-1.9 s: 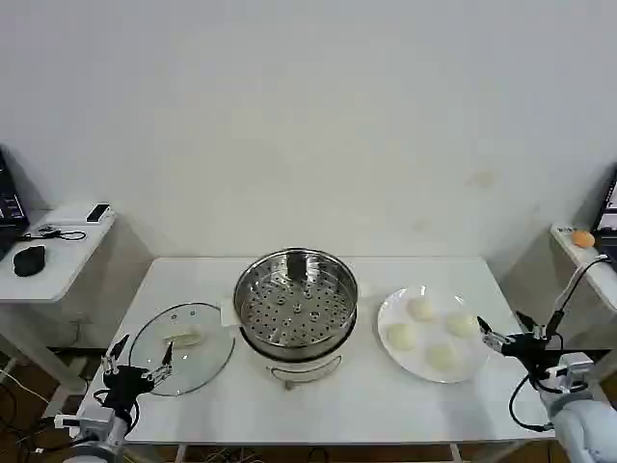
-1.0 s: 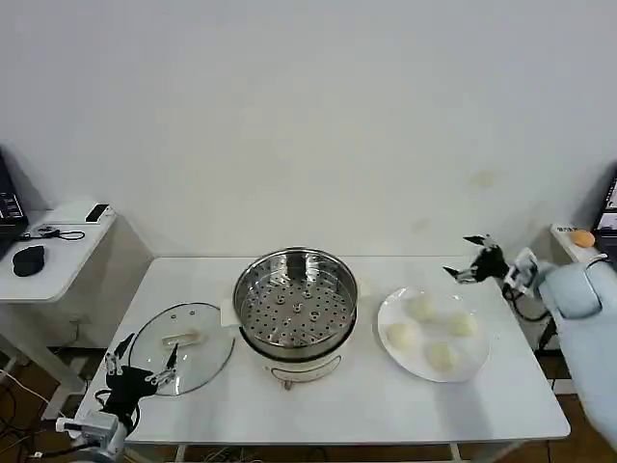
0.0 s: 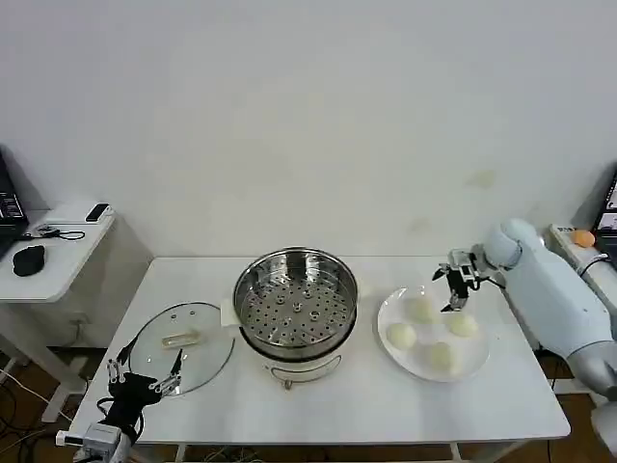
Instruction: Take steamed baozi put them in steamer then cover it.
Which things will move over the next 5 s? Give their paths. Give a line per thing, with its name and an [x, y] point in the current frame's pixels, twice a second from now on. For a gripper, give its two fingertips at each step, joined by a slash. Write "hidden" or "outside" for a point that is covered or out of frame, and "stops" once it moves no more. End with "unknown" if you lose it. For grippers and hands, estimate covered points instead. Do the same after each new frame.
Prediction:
white baozi: [421, 309] [421, 309] [422, 308] [423, 306] [424, 304] [409, 268] [374, 252] [335, 245] [304, 243] [297, 256] [293, 268]
robot's left gripper: [143, 336]/[182, 346] [144, 337]/[183, 347] [145, 339]/[183, 349] [145, 341]/[184, 351] [145, 342]/[183, 352] [147, 341]/[185, 351] [143, 337]/[182, 347] [141, 339]/[181, 348] [145, 340]/[185, 349] [150, 345]/[189, 354] [154, 349]/[192, 358]
robot's right gripper: [435, 316]/[428, 289] [425, 321]/[418, 295] [420, 323]/[414, 297] [422, 322]/[418, 303] [425, 314]/[422, 295] [400, 269]/[396, 249] [342, 236]/[336, 215] [315, 246]/[298, 229] [312, 256]/[290, 246] [307, 270]/[284, 264] [305, 280]/[284, 275]

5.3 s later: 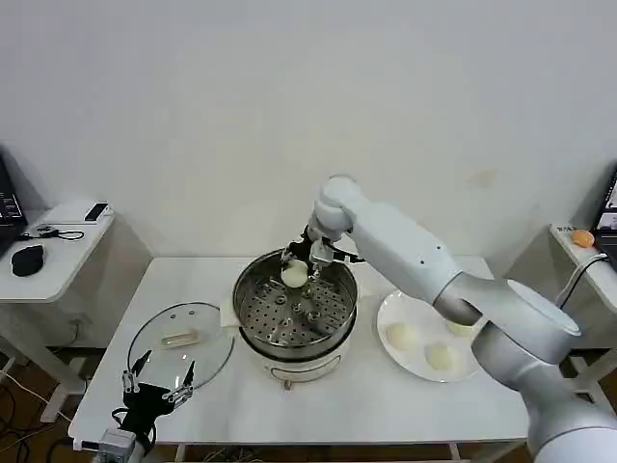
robot's right gripper: [303, 282]/[281, 276] [303, 283]/[275, 275] [308, 257]/[280, 241] [346, 227]/[331, 196] [393, 274]/[387, 244] [405, 317]/[398, 290] [408, 338]/[400, 311] [408, 350]/[401, 324] [403, 354]/[397, 328] [401, 349]/[396, 329] [403, 344]/[400, 327]

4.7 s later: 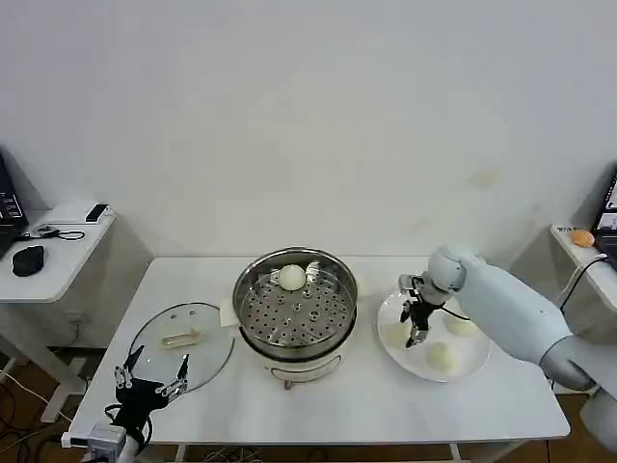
white baozi: [401, 334] [403, 327] [385, 283] [364, 251] [328, 269] [292, 287] [262, 301] stops
robot's left gripper: [148, 343]/[188, 351] [149, 344]/[189, 351] [143, 340]/[182, 348] [137, 335]/[178, 343] [134, 332]/[176, 339] [134, 332]/[175, 338] [132, 332]/[173, 338] [134, 331]/[175, 337] [136, 327]/[178, 334] [138, 334]/[179, 340] [137, 336]/[178, 342]
robot's right gripper: [403, 348]/[398, 330] [406, 337]/[402, 320] [397, 294]/[393, 276] [353, 257]/[349, 238] [299, 281]/[294, 262] [271, 306]/[266, 287] [262, 313]/[258, 296] [264, 312]/[258, 284] [295, 295]/[288, 266] [373, 280]/[366, 251] [426, 314]/[417, 285]

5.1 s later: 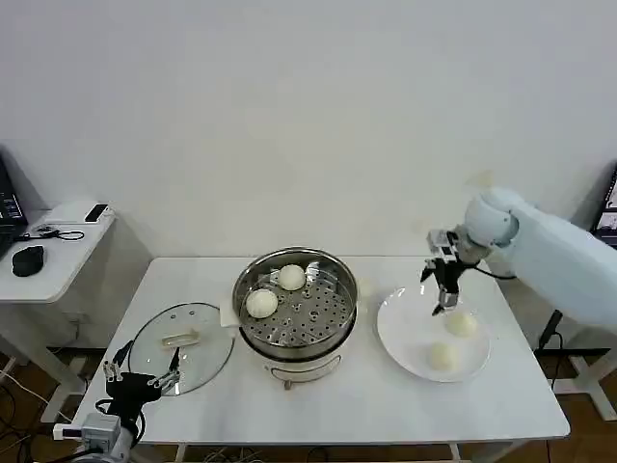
white baozi: [442, 356] [442, 356] [442, 356] [442, 356] [442, 356] [444, 355] [448, 346] [416, 276] [352, 242] [327, 269] [303, 295]
robot's left gripper: [137, 337]/[178, 343] [137, 339]/[178, 345] [137, 340]/[178, 346] [134, 339]/[176, 345] [135, 338]/[176, 344] [136, 338]/[177, 343] [139, 336]/[180, 342] [142, 333]/[183, 340] [132, 329]/[175, 334] [123, 331]/[168, 334] [117, 332]/[162, 334]
robot's right gripper: [430, 324]/[421, 296] [442, 361]/[431, 333] [445, 372]/[434, 345] [445, 375]/[435, 347] [447, 373]/[438, 349] [447, 371]/[439, 349] [451, 357]/[444, 335] [415, 281]/[409, 259] [348, 258]/[339, 236] [311, 295]/[293, 276] [303, 316]/[280, 304]

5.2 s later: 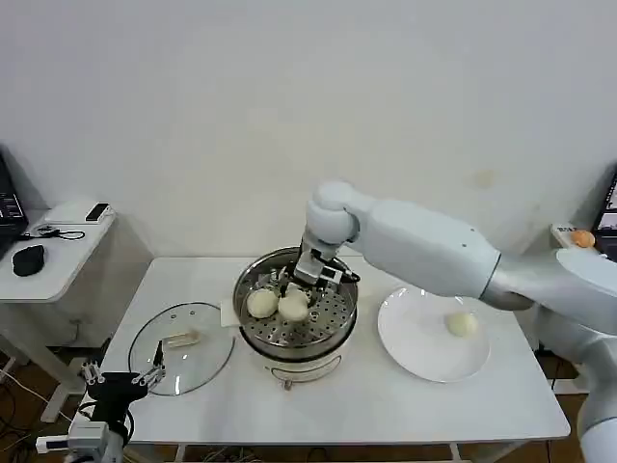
white baozi: [293, 306] [293, 317] [287, 327] stops
robot's left gripper: [115, 334]/[160, 336] [118, 333]/[163, 336] [121, 335]/[165, 338] [123, 337]/[167, 340] [128, 332]/[172, 335] [142, 328]/[184, 334] [143, 329]/[185, 335] [141, 334]/[184, 340] stops
robot's right gripper: [306, 317]/[282, 307] [304, 330]/[279, 323] [300, 335]/[275, 330] [303, 337]/[269, 330] [316, 307]/[283, 296] [371, 267]/[351, 240] [422, 278]/[412, 250] [449, 318]/[440, 292] [459, 335]/[451, 308] [464, 338]/[456, 312] [464, 343]/[457, 317]

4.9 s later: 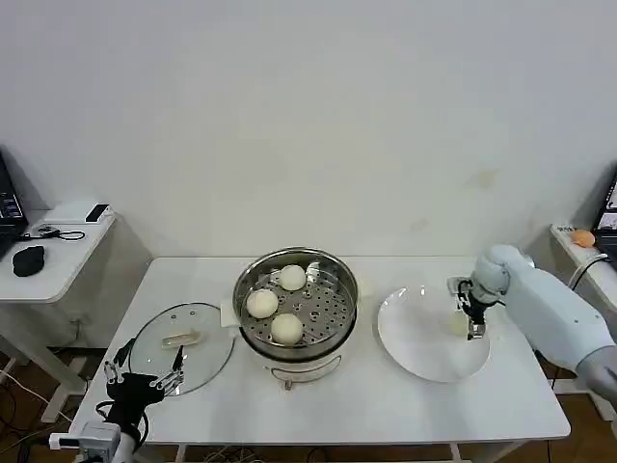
white baozi: [461, 323] [456, 310] [450, 298] [435, 287] [381, 283] [327, 279] [320, 289] [316, 295] stops
robot's left gripper: [139, 335]/[182, 341] [141, 336]/[183, 342] [142, 334]/[185, 340] [141, 333]/[183, 339] [138, 331]/[180, 337] [139, 325]/[182, 331] [138, 325]/[180, 331] [139, 326]/[181, 332] [138, 327]/[180, 333] [139, 328]/[182, 334] [136, 326]/[177, 329]
robot's right gripper: [464, 341]/[457, 315] [465, 339]/[460, 319] [468, 331]/[463, 311] [432, 291]/[428, 270] [365, 270]/[360, 248] [329, 295]/[324, 274] [320, 312]/[315, 292] [319, 312]/[313, 285] [323, 303]/[317, 275] [333, 243]/[335, 211] [393, 180]/[418, 153]

